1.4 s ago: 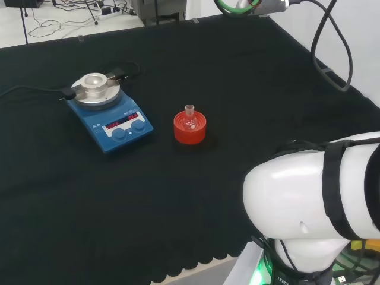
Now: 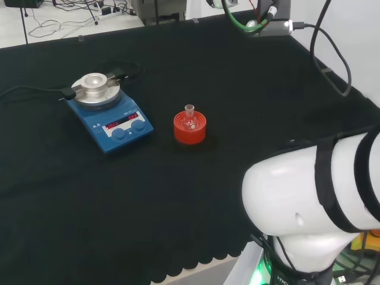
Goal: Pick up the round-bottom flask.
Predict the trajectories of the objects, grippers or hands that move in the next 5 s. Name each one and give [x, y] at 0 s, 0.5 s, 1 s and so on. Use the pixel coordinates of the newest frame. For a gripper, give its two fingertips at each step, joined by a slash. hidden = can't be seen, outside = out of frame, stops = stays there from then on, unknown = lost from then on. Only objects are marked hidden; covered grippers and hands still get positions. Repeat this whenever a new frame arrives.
white and black robot gripper: outside outside [208, 57]/[218, 40] [202, 85]/[209, 65] [195, 86]/[201, 66] [192, 114]/[198, 95] [192, 117]/[196, 99] [188, 116]/[193, 98] stops

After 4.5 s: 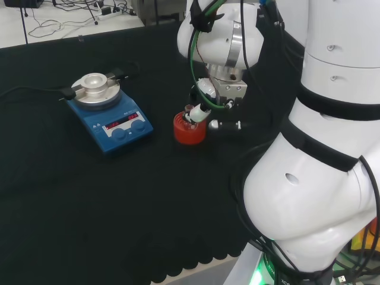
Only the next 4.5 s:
clear glass round-bottom flask: [190, 119] [190, 119] [190, 119] [190, 119] [190, 119] [190, 119] [188, 119] [191, 115] [192, 102] [194, 95]
white and black robot gripper: [185, 117]/[190, 100] [187, 116]/[191, 99] [186, 116]/[191, 100] [186, 116]/[190, 103] [186, 116]/[189, 106] [185, 116]/[189, 106] [183, 114]/[187, 105] [185, 110]/[189, 101] [188, 99]/[192, 89] [189, 92]/[194, 83]

